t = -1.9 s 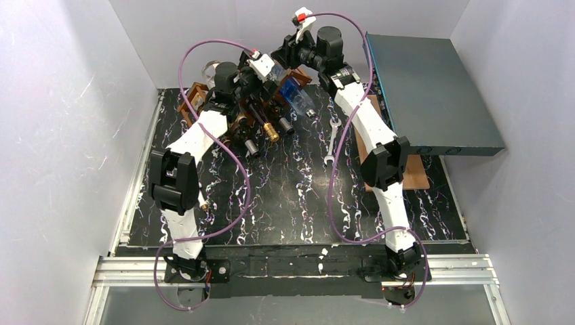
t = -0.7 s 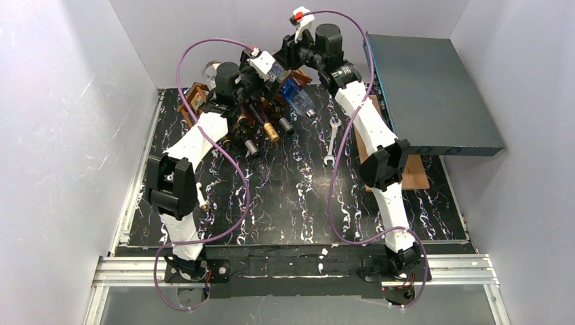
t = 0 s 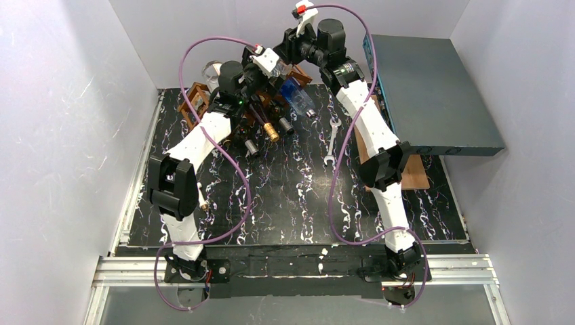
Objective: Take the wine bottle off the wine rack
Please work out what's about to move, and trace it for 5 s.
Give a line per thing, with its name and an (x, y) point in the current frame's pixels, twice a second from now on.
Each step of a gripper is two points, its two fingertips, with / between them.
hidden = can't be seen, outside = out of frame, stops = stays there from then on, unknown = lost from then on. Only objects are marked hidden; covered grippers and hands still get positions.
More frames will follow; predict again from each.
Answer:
clear bottle with dark label: (276, 74) (276, 74) (276, 74) (279, 76) (282, 81) (284, 88) (296, 113) (309, 157) (315, 186) (317, 196) (321, 198)
robot's left gripper: (267, 56)/(286, 75) (266, 59)/(286, 78) (267, 59)/(288, 79) (280, 65)/(299, 88) (272, 72)/(293, 95) (255, 84)/(279, 106) (245, 114)/(268, 131) (238, 158)/(258, 168) (244, 175)/(261, 184) (248, 179)/(264, 187) (252, 178)/(268, 187)
robot's right gripper: (273, 48)/(281, 43) (272, 49)/(280, 44) (272, 49)/(280, 44) (272, 47)/(280, 42) (270, 55)/(278, 50) (272, 59)/(279, 53) (281, 87)/(286, 80) (295, 154)/(297, 145) (300, 182)/(300, 173) (304, 186)/(304, 177) (311, 190)/(310, 174)

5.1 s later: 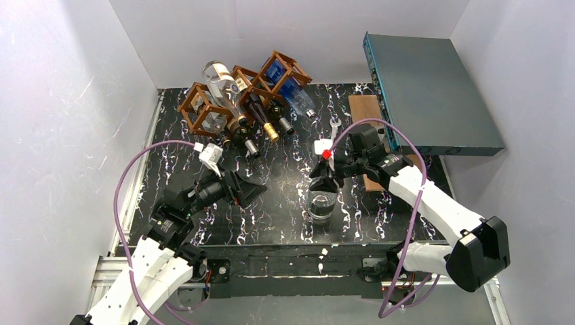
clear bottle with dark label: (322, 198) (322, 198) (322, 198) (322, 198) (309, 196) (270, 190) (229, 178) (197, 165) (176, 149) (167, 136) (166, 131)
robot's left gripper: (252, 178)/(267, 187) (270, 184)/(284, 202) (304, 177)/(314, 204) (314, 167)/(327, 192) (325, 165)/(335, 183) (322, 175)/(325, 182) (253, 162)/(260, 166) (203, 145)/(212, 145) (166, 135)/(174, 133) (146, 118)/(154, 115) (150, 112)/(158, 108)
robot's right gripper: (310, 189)/(309, 176) (318, 177)/(315, 146) (321, 155)/(326, 128) (325, 149)/(331, 123) (326, 148)/(332, 122) (326, 151)/(331, 125) (326, 153)/(329, 127) (323, 157)/(325, 133) (323, 160)/(322, 135) (324, 164)/(323, 139) (324, 166)/(322, 141)

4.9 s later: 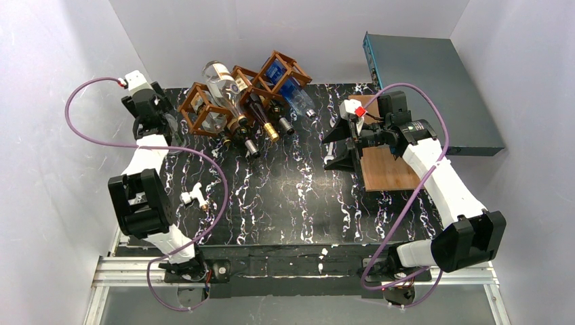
robot's left gripper: (141, 106)/(158, 98) (133, 113)/(157, 97) (172, 133)/(192, 119) (195, 133)/(216, 117) (194, 142)/(217, 127) (193, 154)/(216, 140) (186, 159)/(210, 144) (180, 162)/(204, 148) stops
robot's right gripper: (324, 167)/(322, 142) (323, 167)/(321, 142) (323, 171)/(320, 144) (322, 172)/(319, 145) (306, 171)/(303, 145) (274, 161)/(276, 135) (235, 133)/(254, 115) (232, 116)/(252, 109) (233, 116)/(247, 112) stops

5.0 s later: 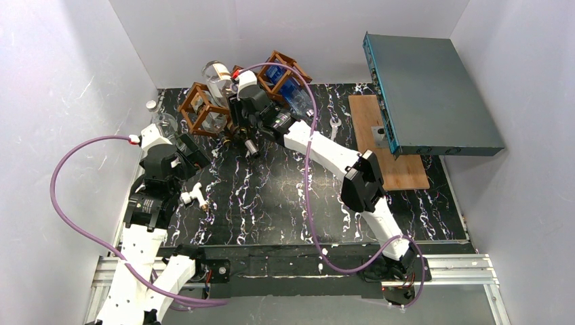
robot's left gripper: (179, 165)/(204, 150) (179, 165)/(205, 151) (180, 165)/(205, 151) (180, 165)/(205, 151) (180, 165)/(205, 151) (183, 164)/(208, 151) (193, 160)/(215, 145) (200, 153)/(220, 137) (213, 128)/(232, 113) (226, 116)/(242, 106) (231, 115)/(243, 109)
robot's right gripper: (231, 114)/(244, 109) (231, 114)/(243, 109) (229, 110)/(242, 105) (229, 109)/(241, 105) (230, 108)/(241, 103) (232, 106)/(243, 101) (229, 110)/(243, 102) (224, 109)/(244, 96) (258, 103)/(275, 85) (266, 133)/(278, 116) (273, 127)/(285, 111)

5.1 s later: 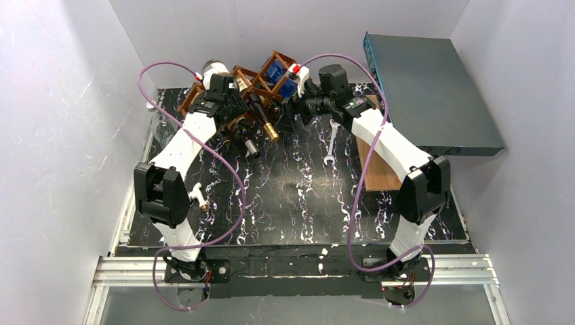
clear bottle with white-gold label: (224, 86) (223, 85) (224, 86) (226, 87) (227, 88) (223, 88) (224, 94) (229, 106) (247, 126) (261, 145) (270, 166)
robot's left gripper: (232, 115)/(243, 109) (234, 114)/(242, 109) (231, 112)/(240, 109) (230, 115)/(240, 113) (229, 120)/(238, 118) (224, 120)/(234, 118) (226, 129)/(235, 127) (232, 141)/(241, 140) (247, 162)/(255, 162) (258, 182)/(265, 182) (265, 200)/(272, 199)
robot's right gripper: (274, 127)/(286, 112) (276, 126)/(288, 111) (277, 126)/(289, 111) (277, 128)/(288, 113) (277, 129)/(288, 115) (277, 129)/(288, 115) (276, 133)/(285, 118) (281, 147)/(284, 127) (297, 168)/(295, 144) (313, 188)/(305, 161) (307, 192)/(295, 165)

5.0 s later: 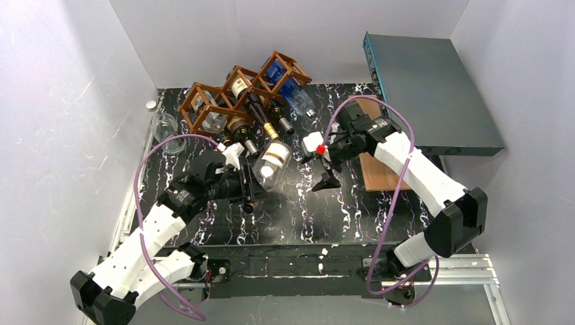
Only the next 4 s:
clear bottle with white-gold label: (270, 167) (273, 183) (274, 190) (277, 190) (280, 191) stops
robot's left gripper: (263, 198)/(270, 197) (266, 212)/(274, 208) (269, 213)/(277, 208) (273, 212)/(280, 206) (276, 205)/(289, 195) (272, 190)/(291, 184) (265, 169)/(281, 179) (267, 157)/(282, 179) (275, 162)/(288, 183)
robot's right gripper: (311, 191)/(301, 164) (296, 193)/(284, 167) (291, 202)/(278, 177) (287, 205)/(276, 180) (289, 205)/(279, 181) (295, 200)/(288, 175) (302, 199)/(295, 176) stops

